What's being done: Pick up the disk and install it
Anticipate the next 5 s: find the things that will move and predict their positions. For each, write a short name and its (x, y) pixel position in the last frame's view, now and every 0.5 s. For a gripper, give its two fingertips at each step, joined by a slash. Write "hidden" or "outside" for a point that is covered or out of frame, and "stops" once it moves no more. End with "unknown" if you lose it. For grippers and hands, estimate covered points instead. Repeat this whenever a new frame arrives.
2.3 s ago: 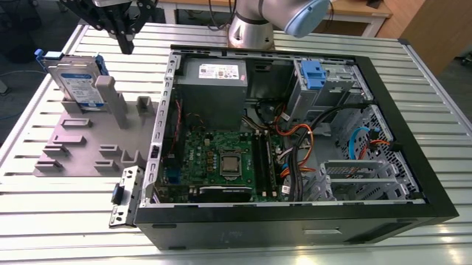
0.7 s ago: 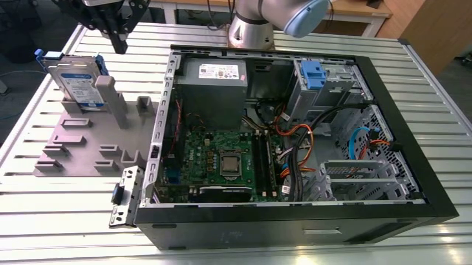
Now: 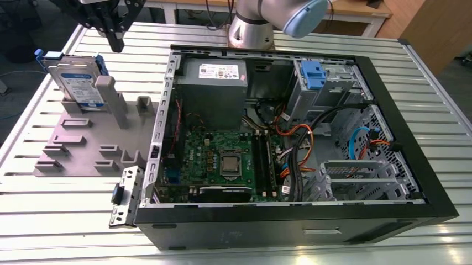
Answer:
gripper: (121, 50)/(120, 50) (118, 48)/(118, 48) (110, 48)/(110, 48) (108, 48)/(108, 48) (108, 48)/(108, 48) (108, 48)/(108, 48) (104, 48)/(103, 48) (101, 49)/(101, 49) stops

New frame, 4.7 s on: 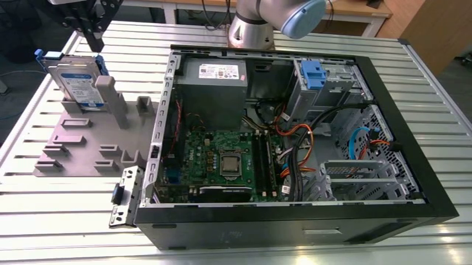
gripper: (101, 49)/(100, 49) (98, 49)/(98, 49) (92, 49)/(91, 49) (85, 48)/(84, 48) (83, 47)/(83, 47) (83, 43)/(83, 43) (76, 41)/(75, 41) (64, 40)/(63, 40) (53, 40)/(52, 40) stops

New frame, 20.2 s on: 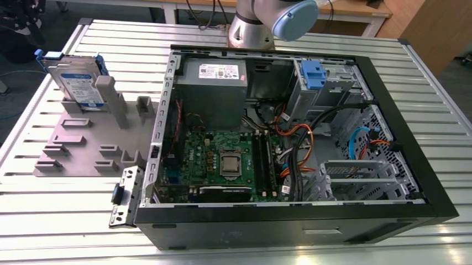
gripper: (40, 43)/(40, 43) (40, 43)/(40, 44) (41, 44)/(41, 44) (43, 45)/(43, 45) (45, 44)/(45, 45) (45, 44)/(45, 45) (45, 44)/(45, 45) (49, 41)/(42, 48) (51, 37)/(39, 51) (55, 38)/(40, 55) (54, 41)/(40, 57)

